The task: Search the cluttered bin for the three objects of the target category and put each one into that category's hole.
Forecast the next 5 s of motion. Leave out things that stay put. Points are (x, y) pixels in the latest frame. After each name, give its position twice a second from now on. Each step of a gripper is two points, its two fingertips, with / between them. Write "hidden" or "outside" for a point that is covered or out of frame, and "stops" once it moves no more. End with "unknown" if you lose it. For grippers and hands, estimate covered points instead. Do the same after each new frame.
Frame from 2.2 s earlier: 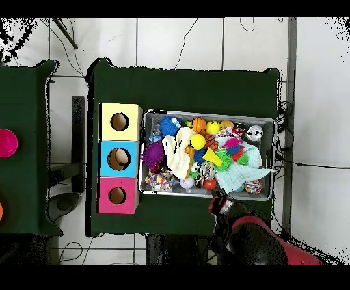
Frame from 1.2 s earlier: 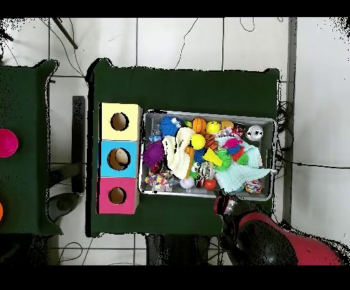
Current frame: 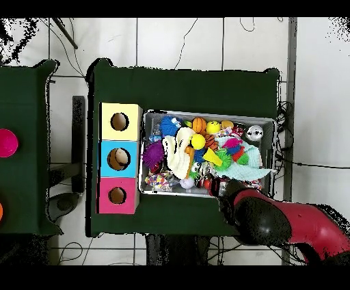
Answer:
gripper: (216, 174)/(228, 175) (210, 174)/(221, 175) (203, 175)/(214, 174) (205, 168)/(215, 167) (210, 160)/(221, 158) (213, 150)/(224, 148) (206, 146)/(218, 143) (201, 144)/(212, 140) (205, 143)/(216, 141) (205, 144)/(217, 142) (213, 147)/(224, 146)

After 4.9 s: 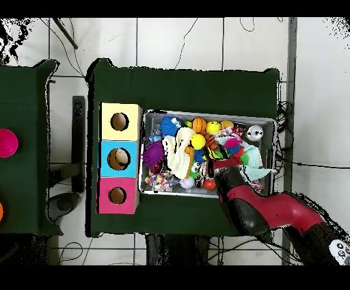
gripper: (211, 146)/(222, 144) (214, 152)/(224, 151) (206, 165)/(216, 164) (202, 169)/(212, 168) (200, 169)/(210, 168) (199, 169)/(209, 168) (209, 167)/(219, 167) (218, 158)/(228, 158) (216, 132)/(226, 132) (207, 116)/(217, 116) (208, 112)/(218, 113)

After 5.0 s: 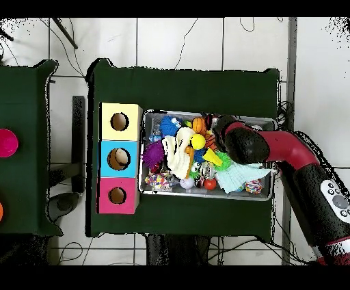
gripper: (208, 112)/(218, 113) (216, 112)/(226, 113) (226, 116)/(236, 117) (224, 123)/(235, 124) (216, 129)/(226, 129) (211, 132)/(222, 133) (211, 137)/(221, 138) (211, 140)/(221, 141) (210, 141)/(220, 142) (209, 140)/(217, 142) (212, 141)/(212, 141)

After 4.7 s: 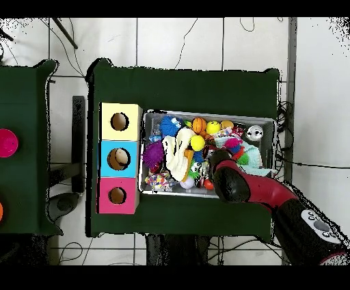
orange tiger-striped toy: (209, 143) (209, 143) (208, 145) (209, 146) (214, 147) (207, 149) (192, 154) (180, 164) (162, 173) (153, 177) (144, 181)
yellow ball: (197, 143) (196, 143) (194, 143) (195, 142) (205, 138) stops
gripper: (213, 141)/(213, 141) (212, 141)/(212, 141) (212, 142)/(212, 142) (214, 144)/(214, 144) (219, 144)/(219, 144) (214, 146)/(214, 146) (196, 153)/(196, 153) (183, 162)/(183, 162) (170, 169)/(170, 169) (157, 172)/(157, 172) (150, 179)/(150, 179)

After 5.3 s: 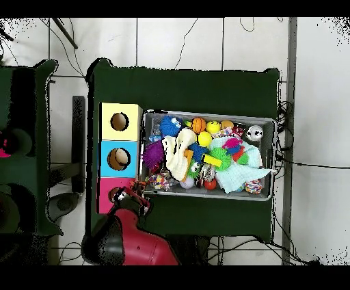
orange tiger-striped toy: (138, 186) (126, 193) (117, 199) (120, 196) stops
gripper: (142, 186)/(142, 186) (131, 191)/(131, 191) (119, 199)/(119, 199) (129, 195)/(129, 195) (128, 194)/(128, 194) (128, 193)/(128, 193) (126, 190)/(126, 190) (124, 190)/(124, 190) (124, 185)/(130, 192) (124, 186)/(130, 192) (131, 189)/(131, 189)

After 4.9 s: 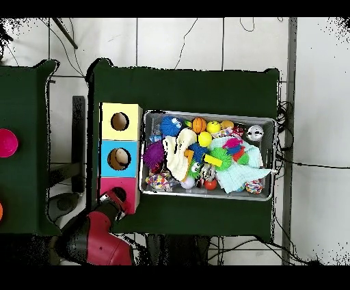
gripper: (127, 188)/(129, 190) (133, 189)/(133, 189) (130, 189)/(130, 189) (124, 191)/(124, 191) (120, 197)/(120, 197) (128, 196)/(128, 196) (154, 185)/(154, 185) (190, 170)/(190, 170) (199, 162)/(199, 162) (194, 164)/(194, 164) (182, 166)/(182, 166)

